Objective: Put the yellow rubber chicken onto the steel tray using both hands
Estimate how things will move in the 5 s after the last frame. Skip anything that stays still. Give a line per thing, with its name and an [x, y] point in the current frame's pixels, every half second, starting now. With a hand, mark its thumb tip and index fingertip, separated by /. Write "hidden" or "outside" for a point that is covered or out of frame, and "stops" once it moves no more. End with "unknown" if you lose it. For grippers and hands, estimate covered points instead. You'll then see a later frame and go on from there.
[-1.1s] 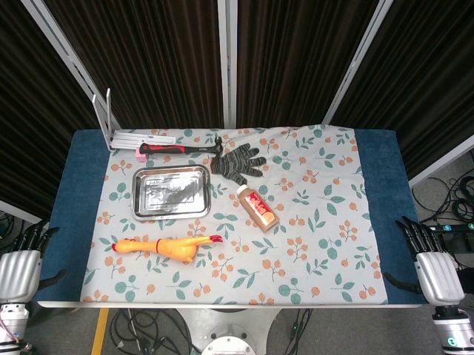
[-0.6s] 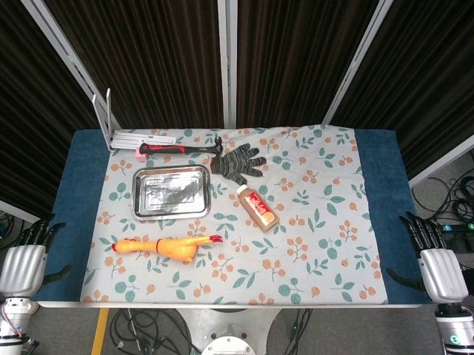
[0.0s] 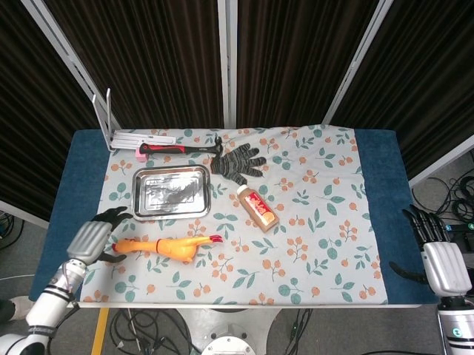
yellow rubber chicken: [170, 247] [170, 247] [170, 247] [171, 246] [172, 247] [185, 243] [205, 233] [211, 223] [215, 219] stops
left robot hand: [126, 257]/[133, 216] [144, 260]/[151, 229] [147, 256]/[151, 237] [145, 254]/[148, 242] [145, 255]/[147, 245] [155, 250]/[157, 240] [174, 237]/[176, 228] [180, 228]/[181, 219] [183, 225]/[184, 215] stops
right robot hand: [390, 263]/[403, 210] [390, 263]/[404, 211] [390, 264]/[404, 212] [390, 264]/[404, 212] [386, 264]/[399, 212] [352, 263]/[351, 211] [296, 256]/[277, 207] [264, 249]/[240, 203] [246, 239]/[223, 198] [238, 234]/[222, 205] [236, 236]/[221, 210]

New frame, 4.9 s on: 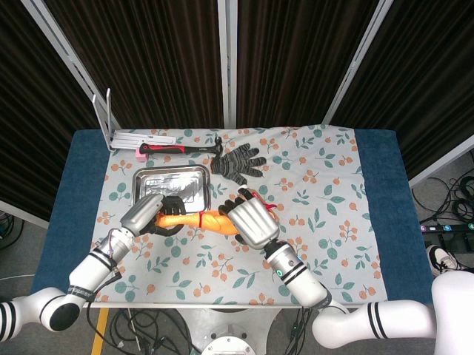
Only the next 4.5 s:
yellow rubber chicken: [215, 220] [216, 220] [214, 216] [215, 220] [214, 224] [213, 223] [202, 214] [183, 190] [176, 186] [173, 189]
left robot hand: [183, 225]/[183, 215] [184, 224]/[184, 214] [183, 222]/[183, 212] [183, 223]/[183, 214] [183, 225]/[183, 215] [180, 224]/[180, 215] [169, 219]/[168, 209] [155, 200]/[153, 189] [148, 202]/[149, 177] [145, 206]/[143, 169]
right robot hand: [236, 236]/[220, 211] [238, 234]/[223, 208] [237, 237]/[212, 192] [232, 236]/[214, 206] [229, 239]/[216, 214] [232, 238]/[214, 205] [251, 233]/[229, 188] [290, 232]/[274, 180] [311, 231]/[300, 178] [325, 233]/[319, 178]

